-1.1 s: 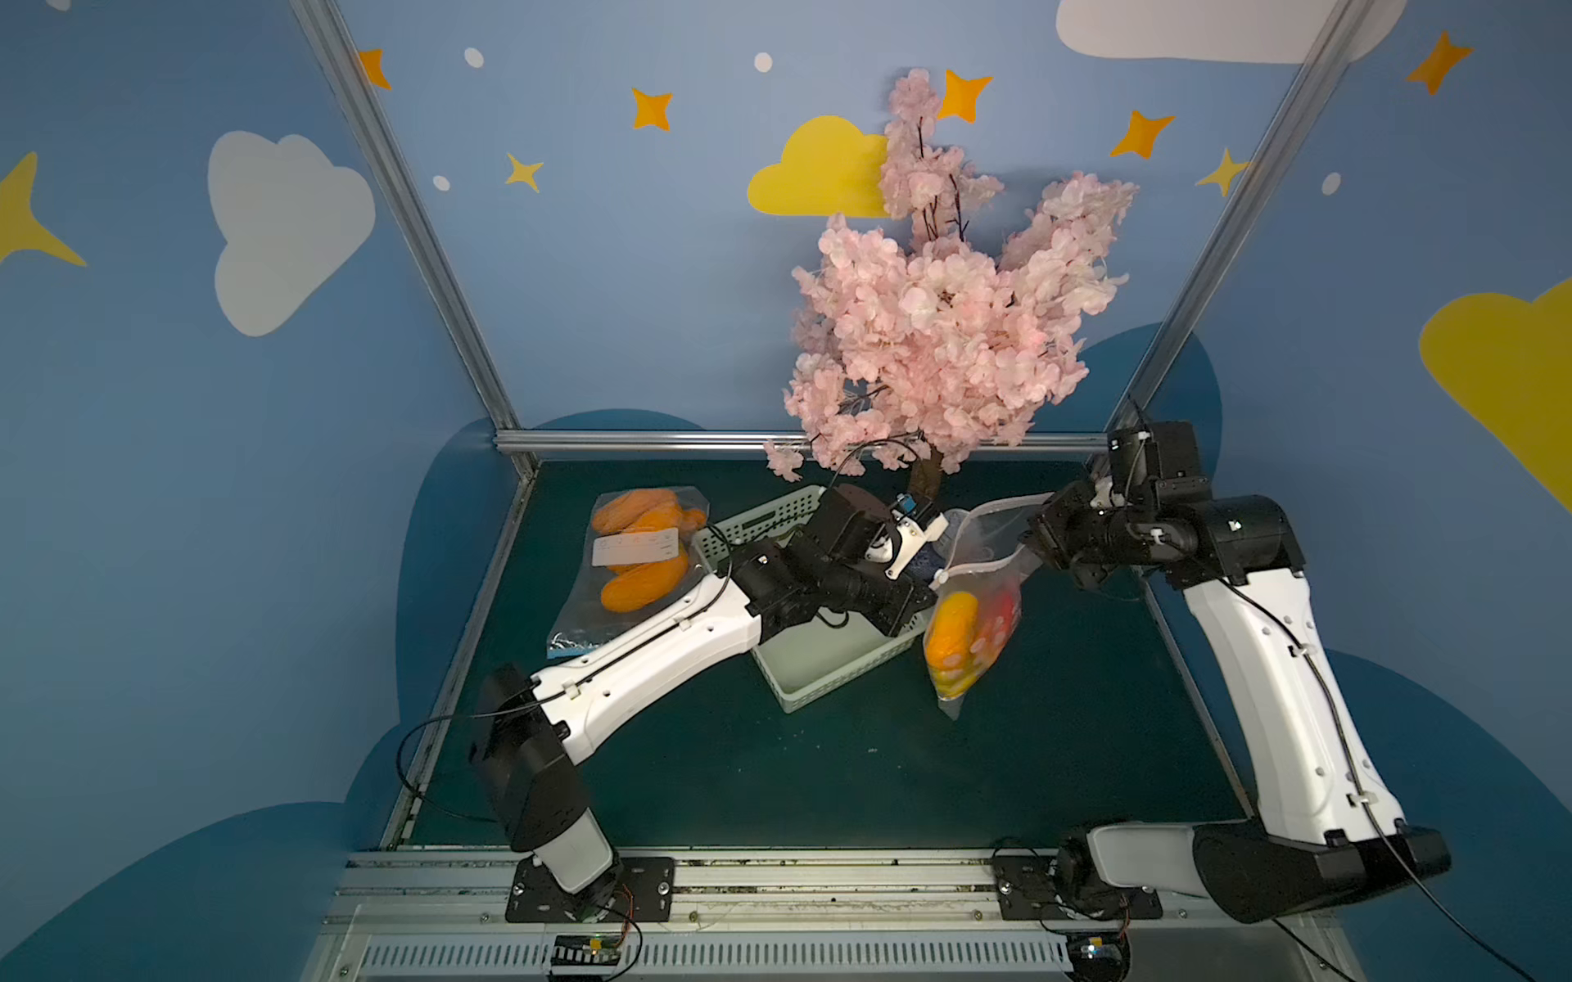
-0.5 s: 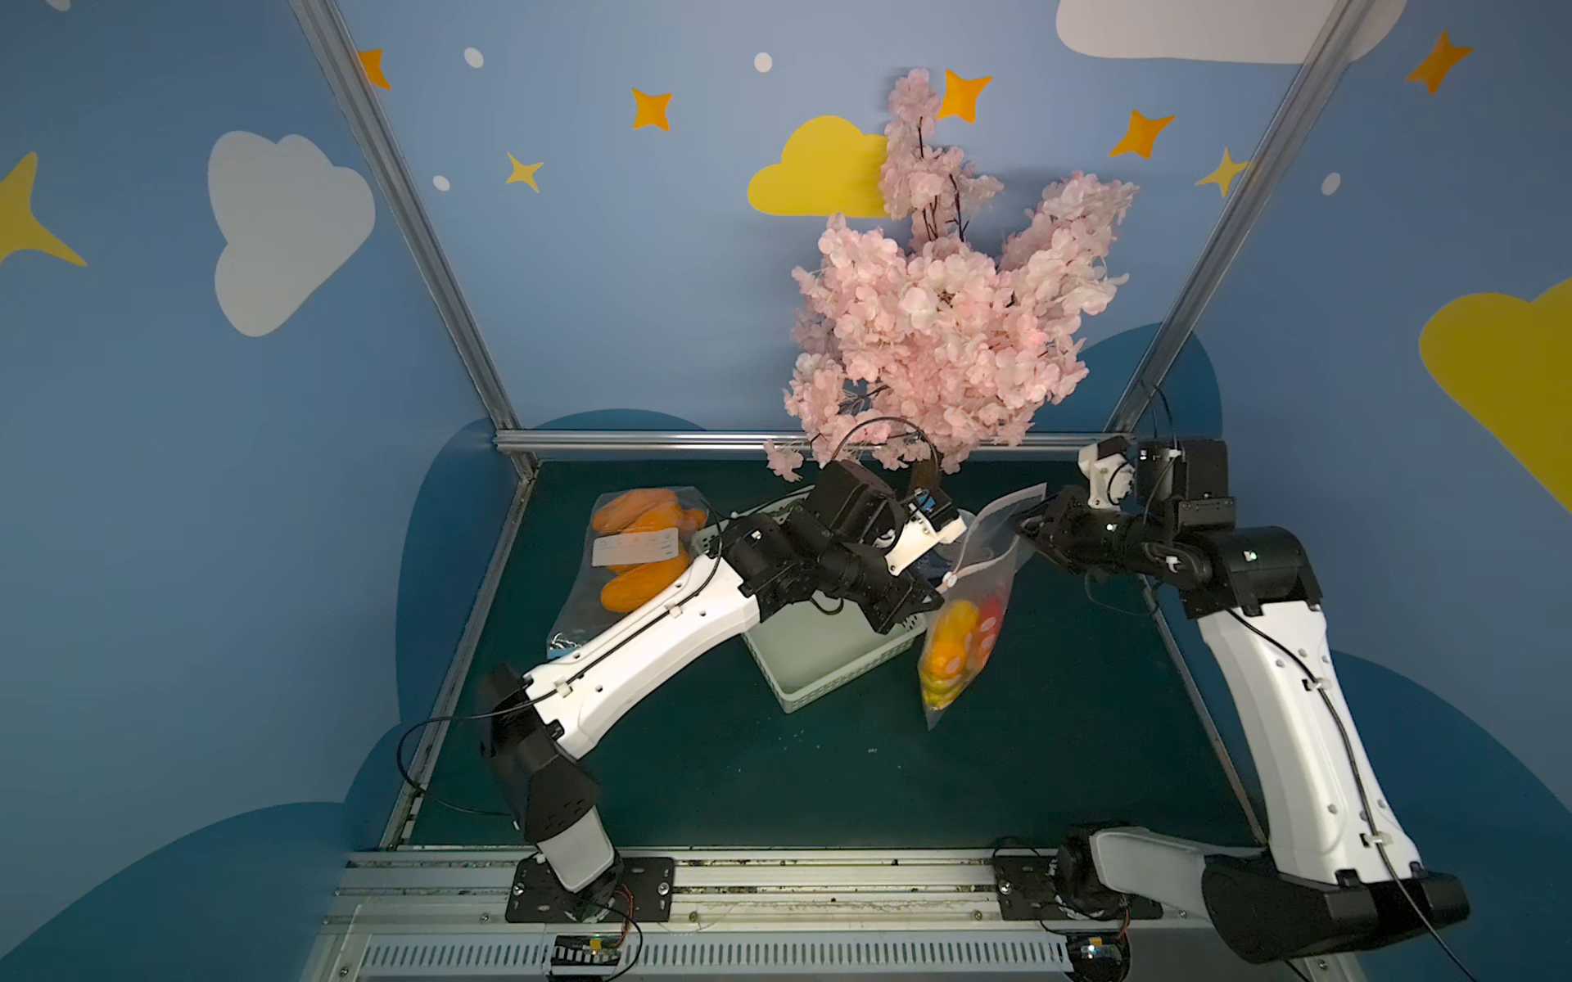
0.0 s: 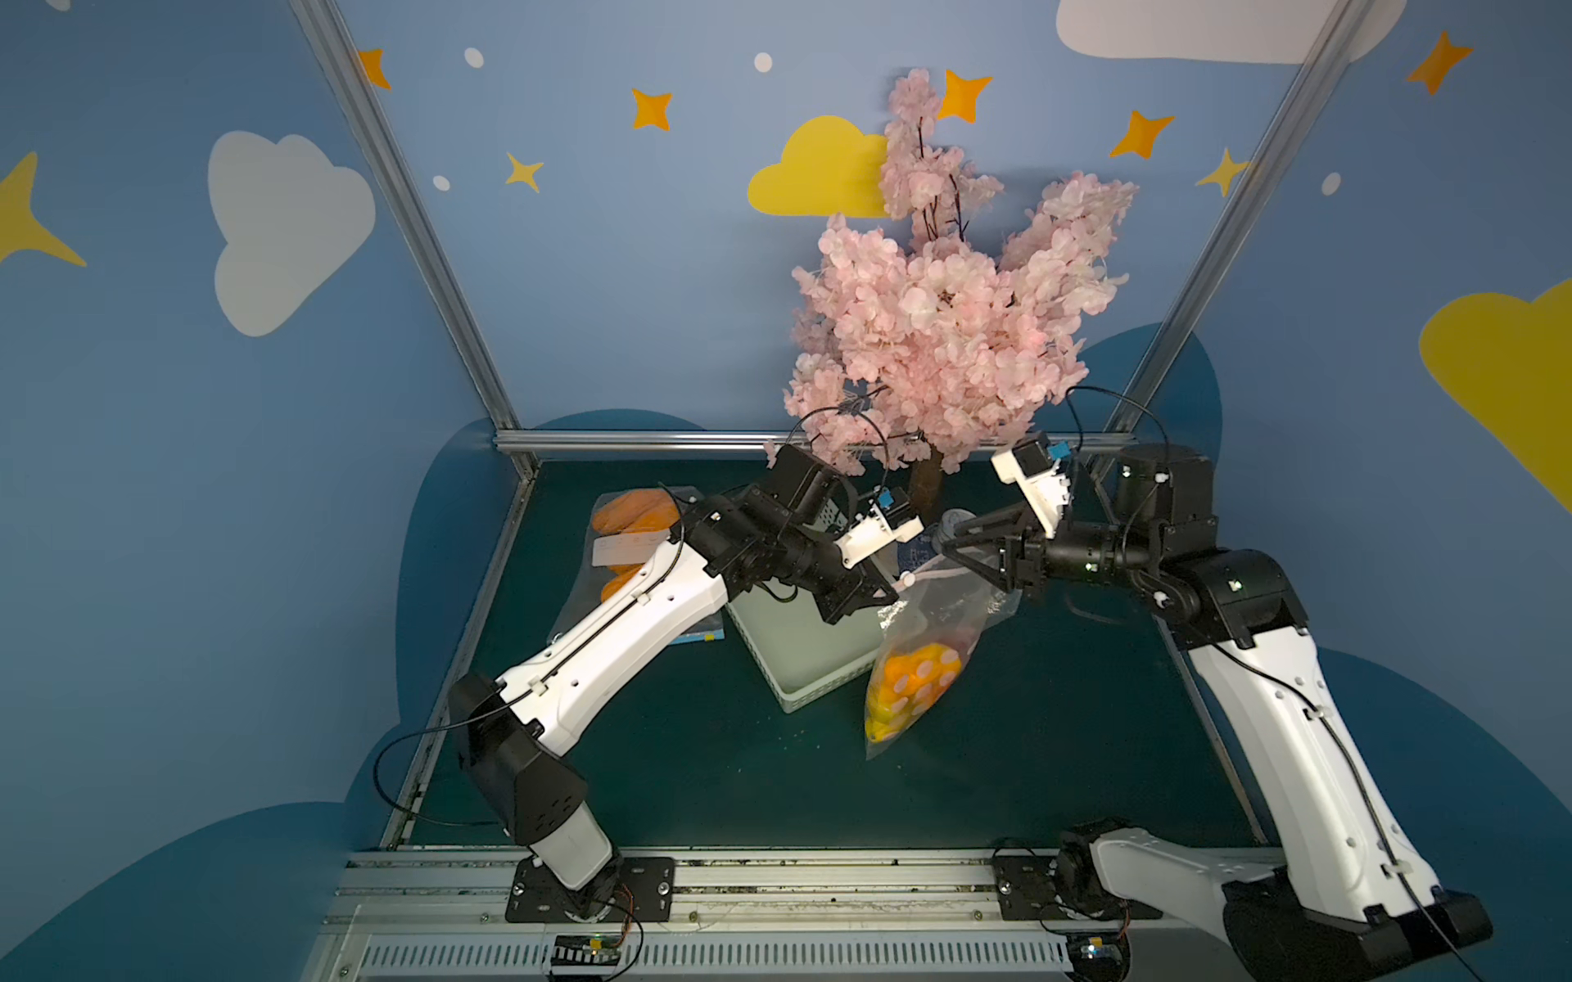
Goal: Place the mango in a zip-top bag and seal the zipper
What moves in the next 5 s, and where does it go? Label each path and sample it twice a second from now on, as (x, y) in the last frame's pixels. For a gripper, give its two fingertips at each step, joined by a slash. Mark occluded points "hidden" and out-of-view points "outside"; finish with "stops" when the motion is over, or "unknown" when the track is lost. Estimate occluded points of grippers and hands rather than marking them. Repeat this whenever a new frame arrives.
clear polka-dot zip-top bag with mangoes: (931, 638) (909, 648) (912, 652) (913, 659) (911, 665) (906, 663) (899, 660) (889, 660) stops
robot's left gripper: (894, 598)/(895, 599) (846, 603)/(846, 604) (842, 600)/(842, 601) (840, 597)/(840, 598) (841, 592)/(841, 593) (832, 584)/(832, 585) (816, 582)/(816, 583) (802, 575)/(803, 575) (786, 579)/(786, 579) stops
robot's right gripper: (944, 546)/(955, 531) (882, 578)/(883, 544) (853, 601)/(849, 573) (850, 594)/(850, 589) (868, 600)/(868, 595) (901, 600)/(901, 595) (929, 607)/(930, 602) (948, 609)/(950, 605) (961, 614)/(963, 610) (965, 614)/(967, 610) (944, 612)/(958, 582)

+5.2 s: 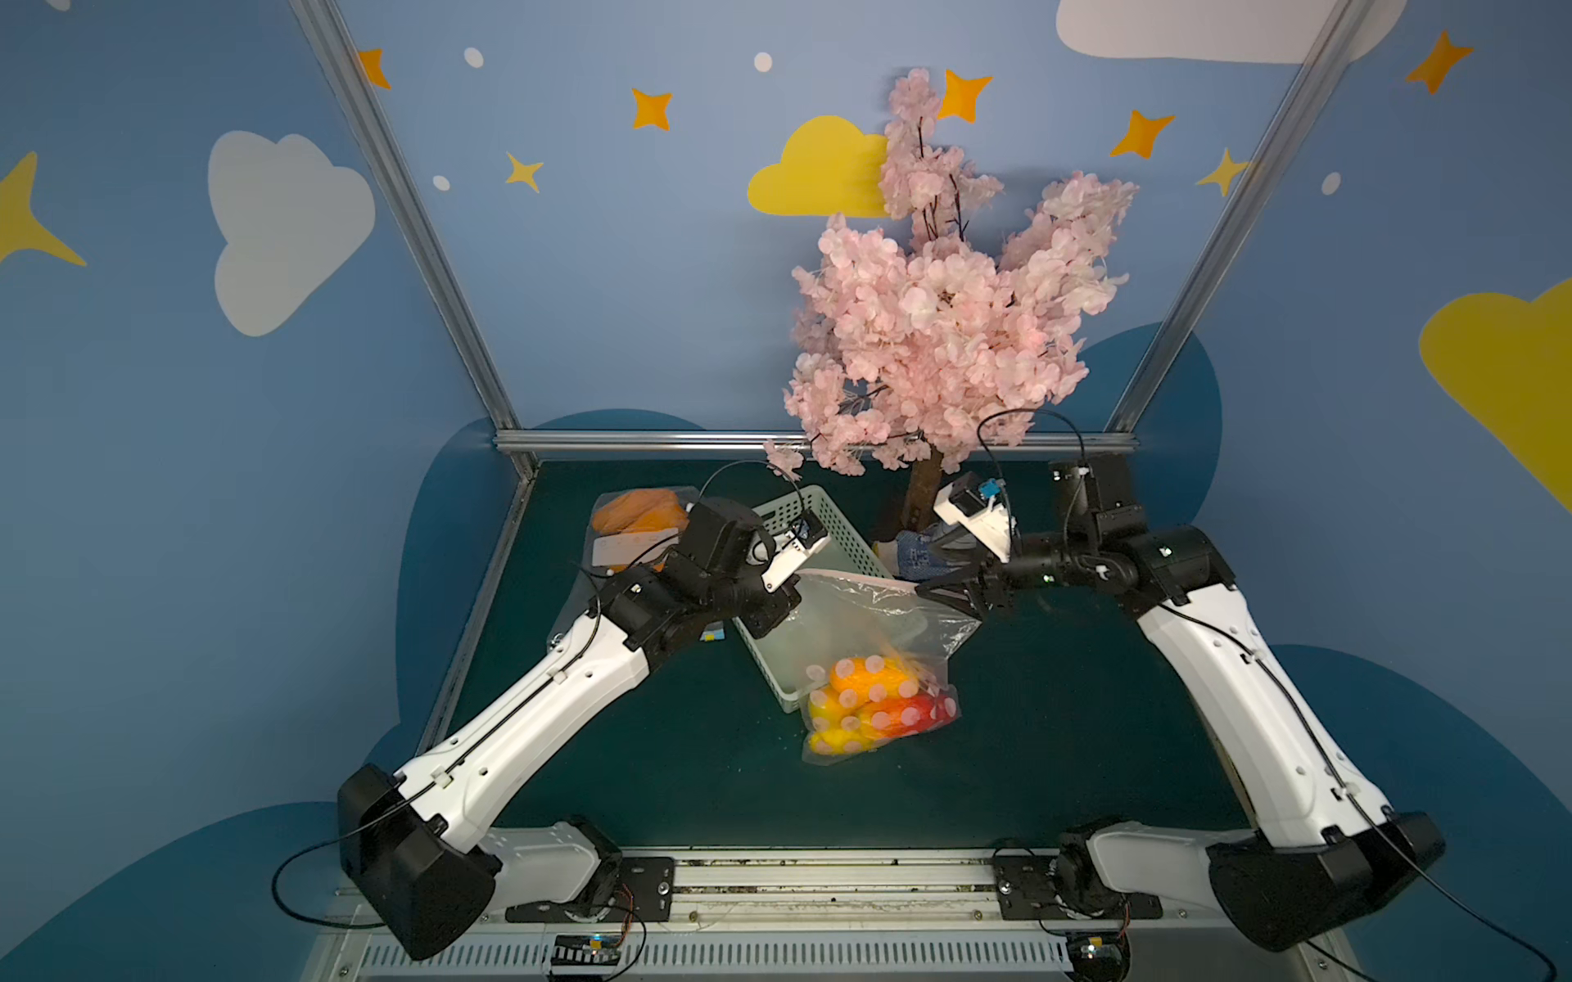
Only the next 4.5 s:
clear polka-dot zip-top bag with mangoes: (879, 663) (889, 663) (948, 660) (1010, 633) (1026, 615) (1031, 615) (1028, 616) (1019, 618) stops
robot's left gripper: (795, 579)/(796, 579) (806, 579)/(807, 580) (797, 544)/(826, 577) (814, 545)/(844, 576) (779, 544)/(821, 560) (624, 575)/(692, 554) (559, 632)/(623, 619) (603, 615)/(661, 613) (606, 599)/(664, 598) (606, 599)/(664, 598)
robot's right gripper: (916, 590)/(928, 552) (880, 596)/(882, 587) (962, 599)/(963, 599) (1053, 561)/(1054, 561) (1051, 483)/(1103, 485) (1072, 557)/(1126, 582) (1050, 588)/(1103, 600) (1005, 603)/(1056, 599) (991, 590)/(1040, 587) (995, 588)/(1043, 586)

